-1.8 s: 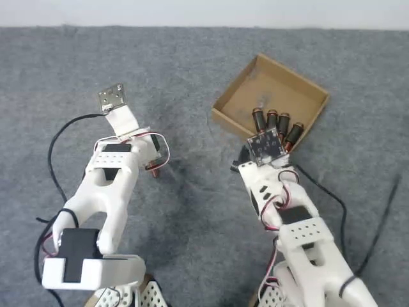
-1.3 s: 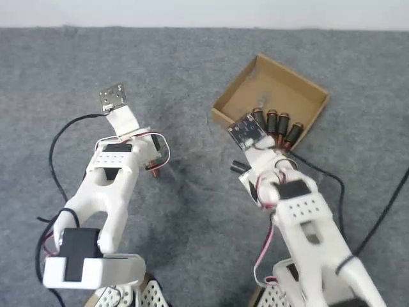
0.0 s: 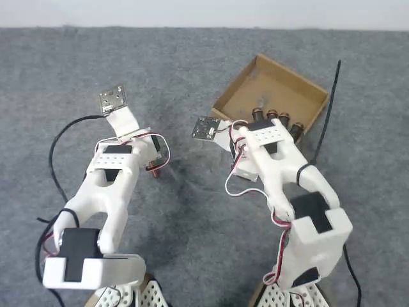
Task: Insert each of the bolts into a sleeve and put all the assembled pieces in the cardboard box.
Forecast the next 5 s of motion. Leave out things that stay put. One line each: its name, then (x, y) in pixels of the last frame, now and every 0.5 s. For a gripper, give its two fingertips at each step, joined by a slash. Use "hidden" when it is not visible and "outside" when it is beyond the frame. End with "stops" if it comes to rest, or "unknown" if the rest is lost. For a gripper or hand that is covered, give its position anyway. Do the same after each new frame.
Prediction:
black sleeve: hidden hidden hidden hidden hidden hidden hidden hidden hidden (219, 111) (218, 125)
right gripper: (241, 172)/(247, 161) (257, 165)/(264, 156) (266, 171)/(273, 162) (265, 174)/(272, 166) (264, 174)/(270, 166) (261, 169)/(267, 161) (254, 153)/(261, 147) (247, 137)/(255, 132) (237, 123)/(247, 119) (219, 116)/(231, 113) (212, 127)/(224, 123)

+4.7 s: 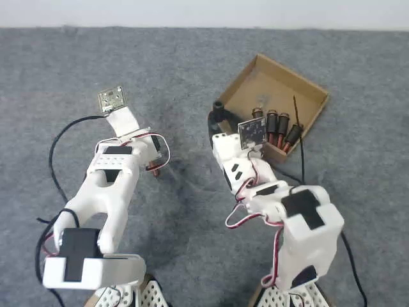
copper bolt: (151, 163) (151, 163) (151, 163) (146, 134) (159, 108) (190, 106) (204, 114) (219, 122) (217, 127) (216, 134) (215, 143)
black sleeve: (219, 111) (218, 135) (220, 152) (221, 155) stops
left gripper: (145, 156)/(151, 153) (145, 156)/(151, 153) (145, 156)/(151, 153) (140, 126)/(147, 124) (154, 101)/(162, 99) (185, 98)/(194, 98) (199, 106)/(209, 107) (213, 114)/(223, 116) (212, 118)/(221, 120) (211, 125)/(220, 127) (210, 135)/(219, 138)
right gripper: (212, 113)/(224, 110) (211, 138)/(224, 134) (213, 155)/(227, 150) (214, 157)/(228, 153) (214, 157)/(228, 153) (214, 158)/(227, 153) (213, 158)/(227, 154) stops

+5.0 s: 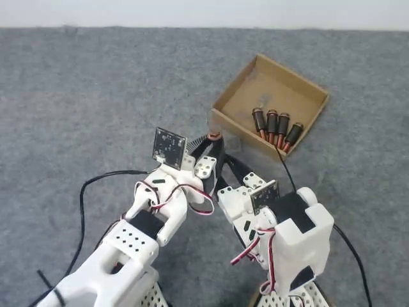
copper bolt: (215, 143) (213, 152) (218, 158) (218, 158) (218, 158) (219, 158) (226, 146) (240, 117) (255, 87) hidden hidden
black sleeve: (219, 157) (217, 158) (219, 157) (219, 157) (219, 158) (219, 158) (226, 145) (240, 115) (255, 85) hidden hidden
left gripper: (210, 135)/(219, 138) (208, 143)/(218, 146) (210, 148)/(240, 157) (207, 142)/(238, 153) (184, 135)/(205, 141) (140, 134)/(143, 134) (122, 147)/(125, 147) (122, 161)/(125, 161) (122, 176)/(126, 174) stops
right gripper: (212, 160)/(225, 155) (210, 161)/(223, 155) (212, 159)/(226, 154) (212, 159)/(226, 154) (212, 159)/(225, 154) (212, 159)/(225, 154) (218, 146)/(232, 142) (232, 118)/(247, 114) (246, 89)/(261, 87) (248, 87)/(261, 86) (246, 95)/(257, 94)

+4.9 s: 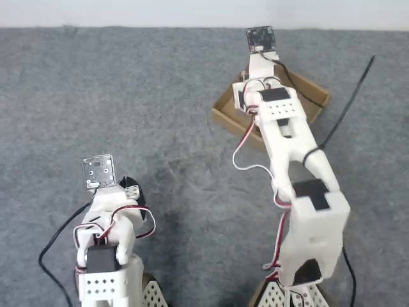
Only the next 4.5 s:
left gripper: (122, 178)/(126, 177) (122, 178)/(126, 177) (123, 177)/(127, 177) (123, 178)/(127, 177) (122, 180)/(126, 179) (120, 185)/(124, 184) (116, 193)/(120, 192) (114, 198)/(118, 197) stops
right gripper: (247, 91)/(258, 90) (244, 106)/(256, 106) (245, 102)/(261, 102) (257, 97)/(271, 97) (272, 127)/(285, 126) (274, 153)/(284, 151) (267, 176)/(274, 174) (272, 190)/(277, 189) (290, 192)/(293, 192) (293, 196)/(297, 195)

